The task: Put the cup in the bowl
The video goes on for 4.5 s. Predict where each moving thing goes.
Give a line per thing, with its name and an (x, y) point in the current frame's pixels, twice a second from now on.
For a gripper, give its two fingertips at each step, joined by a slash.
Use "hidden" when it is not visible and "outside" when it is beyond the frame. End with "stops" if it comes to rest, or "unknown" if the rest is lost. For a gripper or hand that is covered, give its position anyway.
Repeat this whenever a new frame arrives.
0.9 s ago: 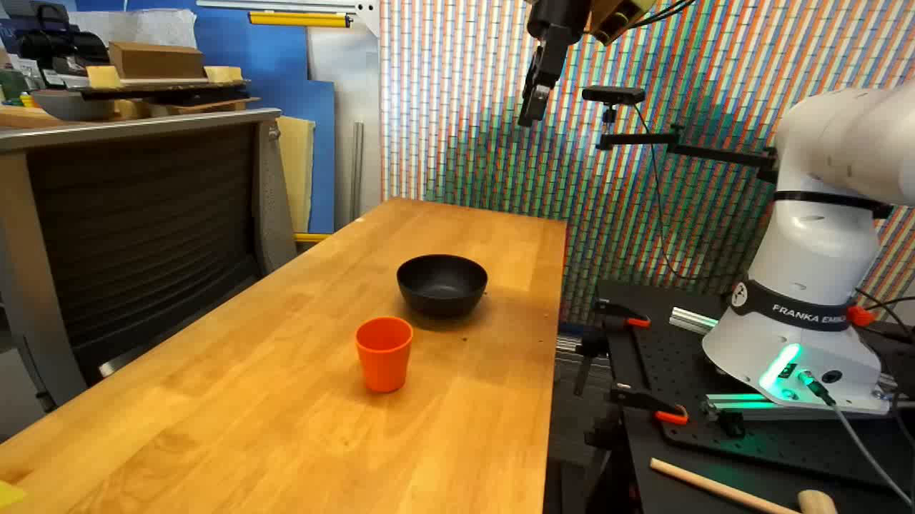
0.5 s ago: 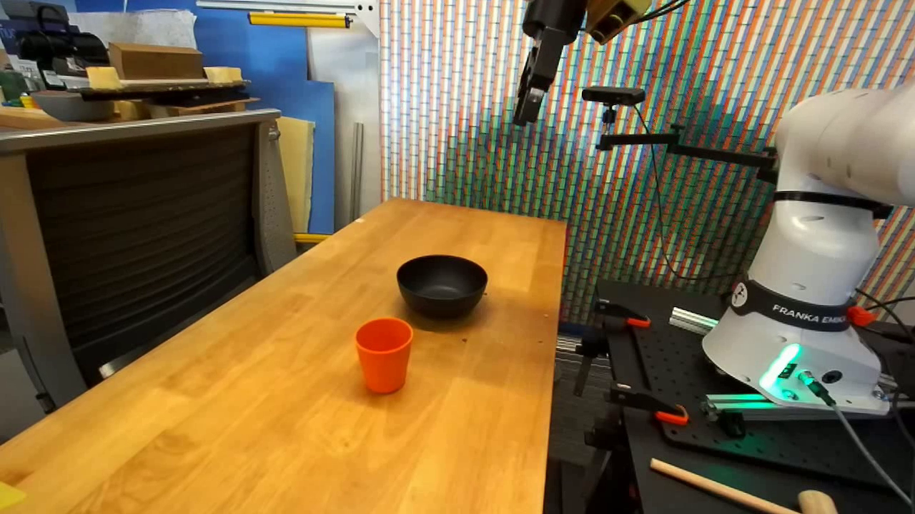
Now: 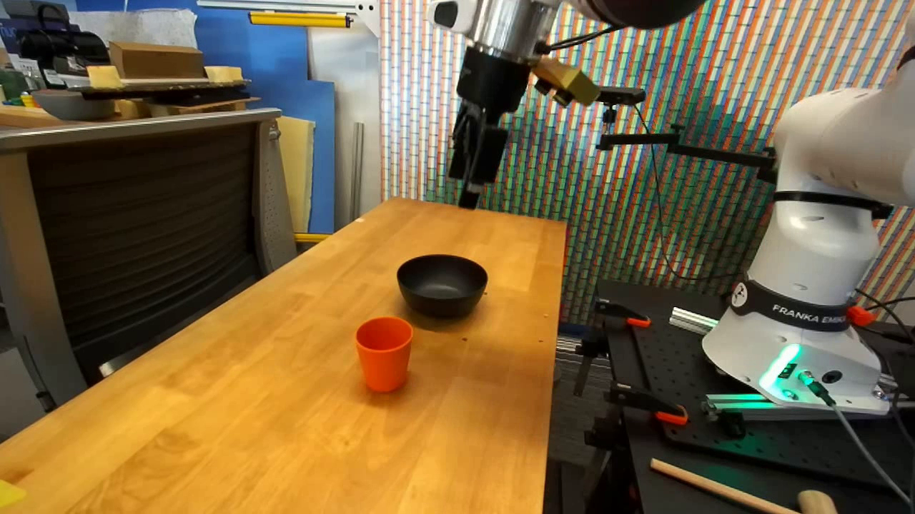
orange cup: (383, 354) (383, 354) (381, 354) (369, 348) (385, 288) (408, 233) (423, 258) (437, 282) stops
gripper: (454, 179)/(465, 207) (394, 249)/(409, 295) (352, 294)/(364, 339) (359, 316)/(363, 332) (384, 314)/(384, 316) (418, 199)/(418, 200) (472, 225)/(472, 226) (453, 268)/(451, 270) (438, 257)/(431, 272) (432, 209)/(434, 229)

